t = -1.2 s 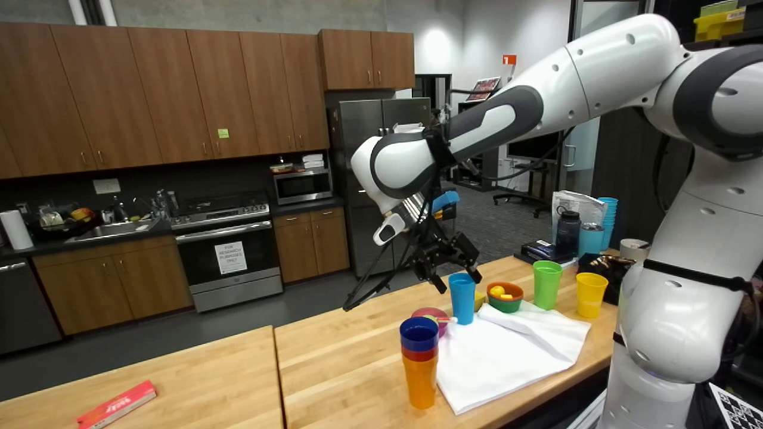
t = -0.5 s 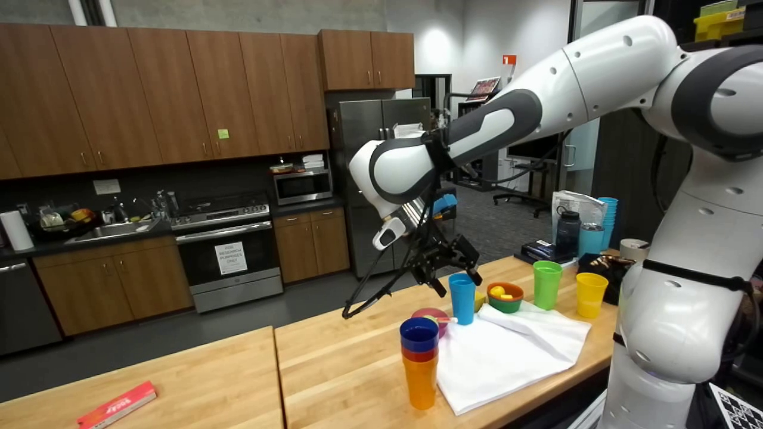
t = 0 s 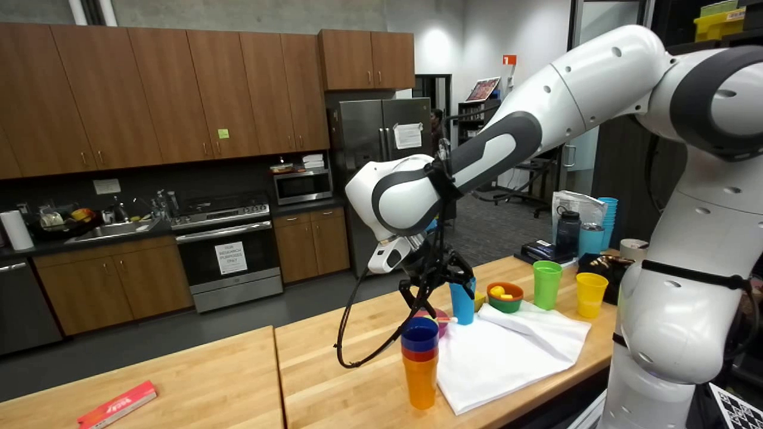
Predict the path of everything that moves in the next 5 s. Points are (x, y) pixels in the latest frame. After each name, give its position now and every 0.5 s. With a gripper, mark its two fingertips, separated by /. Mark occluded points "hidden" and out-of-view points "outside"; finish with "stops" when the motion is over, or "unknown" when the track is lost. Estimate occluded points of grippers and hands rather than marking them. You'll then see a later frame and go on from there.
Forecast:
stack of orange, red and dark blue cups: (420, 362) (420, 362) (420, 362) (421, 362) (418, 367) (410, 373) (403, 374) (401, 364) (397, 355) (388, 350) (386, 349)
gripper: (437, 315)/(472, 297) (427, 322)/(462, 306) (435, 331)/(470, 315) (432, 342)/(467, 327) (419, 347)/(455, 337) (404, 347)/(438, 349) (413, 351)/(432, 355) (419, 351)/(425, 353) (408, 335)/(411, 336) (394, 321)/(397, 322) (399, 332)/(402, 333)

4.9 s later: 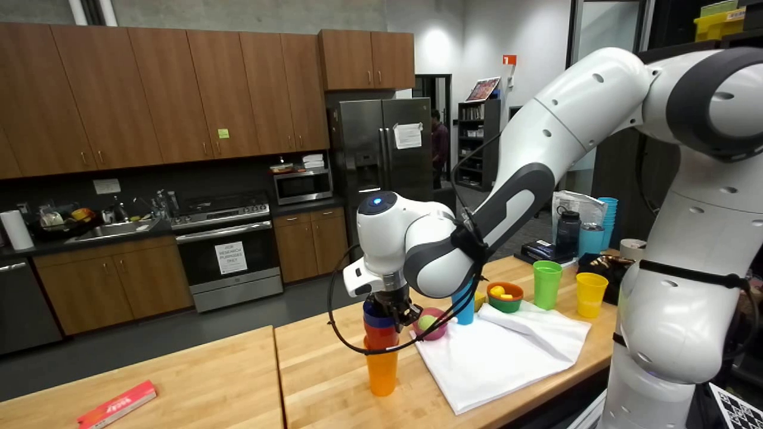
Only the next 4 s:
stack of orange, red and dark blue cups: (381, 347) (396, 355) (391, 357) (373, 358) (355, 358) (341, 359) stops
gripper: (395, 328)/(399, 329) (408, 341)/(411, 341) (403, 343)/(406, 344) (390, 342)/(393, 343) (366, 338)/(369, 339) (352, 340)/(355, 341) (349, 341)/(358, 344) (343, 333)/(368, 338) (348, 294)/(384, 294)

